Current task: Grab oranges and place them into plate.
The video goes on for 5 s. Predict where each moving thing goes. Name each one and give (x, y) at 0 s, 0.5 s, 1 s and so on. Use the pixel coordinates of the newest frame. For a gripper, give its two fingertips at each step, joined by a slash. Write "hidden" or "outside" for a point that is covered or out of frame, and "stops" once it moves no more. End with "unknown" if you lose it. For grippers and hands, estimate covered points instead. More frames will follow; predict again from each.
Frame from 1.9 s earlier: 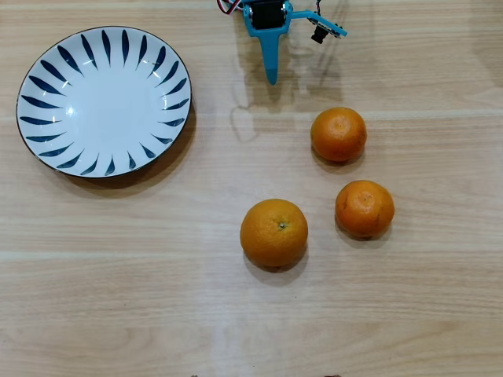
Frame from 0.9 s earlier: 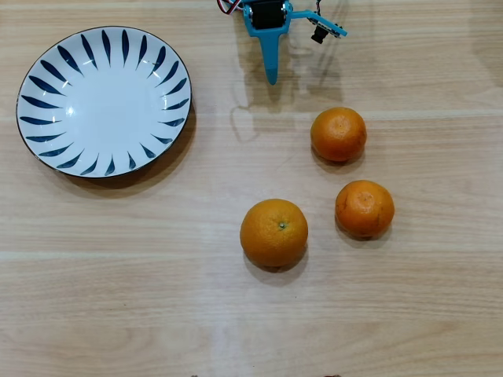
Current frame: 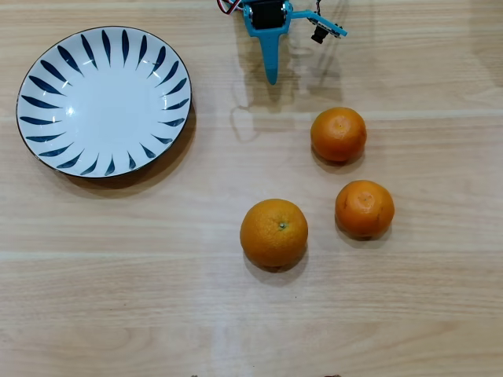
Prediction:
gripper: (271, 87)/(270, 87) (270, 84)/(270, 84) (300, 26)/(300, 26) (327, 48)/(327, 48) (345, 87)/(345, 87) (368, 91)/(332, 103) (373, 93)/(332, 103) (377, 94)/(308, 111) (377, 123)/(311, 139) (374, 128)/(309, 141) (369, 129)/(306, 142)

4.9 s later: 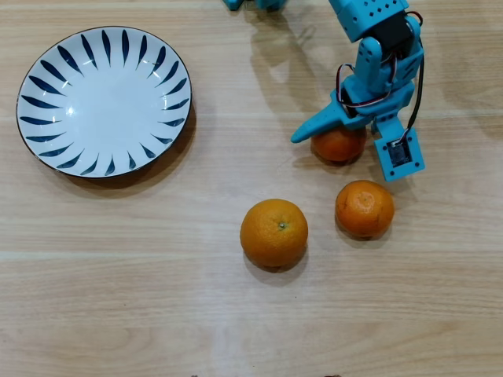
small orange: (339, 134) (347, 135) (356, 129) (214, 78) (132, 51) (133, 59) (139, 63) (148, 66) stops
gripper: (369, 129)/(306, 142) (368, 133)/(332, 140) (369, 132)/(335, 142) (224, 93)/(184, 95) (160, 55)/(124, 52) (167, 53)/(119, 49) (259, 93)/(207, 96) (369, 144)/(318, 155) (406, 187)/(356, 202) (395, 199)/(347, 212) (395, 208)/(356, 219)

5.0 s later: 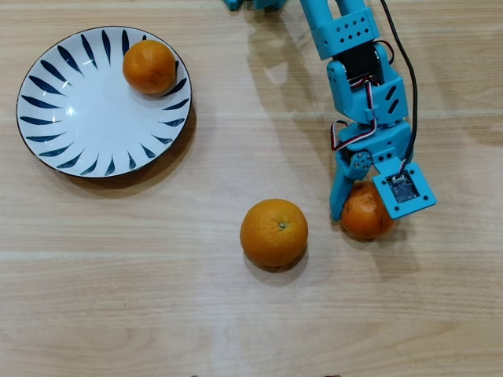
small orange: (368, 210) (372, 208) (334, 174) (217, 129) (100, 84) (87, 86) (97, 97) stops
gripper: (395, 208)/(356, 219) (398, 208)/(359, 219) (366, 176)/(323, 189) (139, 110)/(93, 98) (102, 91)/(64, 73) (104, 87)/(37, 55) (179, 137)/(146, 132) (244, 146)/(211, 148) (272, 165)/(239, 170) (297, 177)/(244, 181) (328, 192)/(268, 194)

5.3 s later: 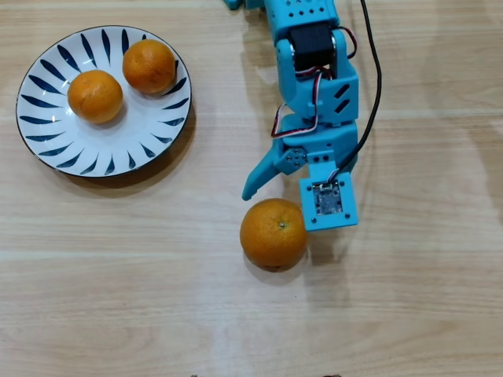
large orange: (273, 232) (273, 232) (274, 234) (268, 230) (213, 192) (127, 116) (138, 111) (142, 115) stops
gripper: (326, 206)/(268, 206) (307, 228)/(251, 228) (306, 240)/(261, 240) (307, 238)/(261, 241) (252, 207)/(200, 208) (159, 128)/(115, 116) (165, 120)/(101, 103) (175, 114)/(149, 109) (250, 64)/(250, 64) (264, 79)/(264, 79) (272, 82)/(272, 82)

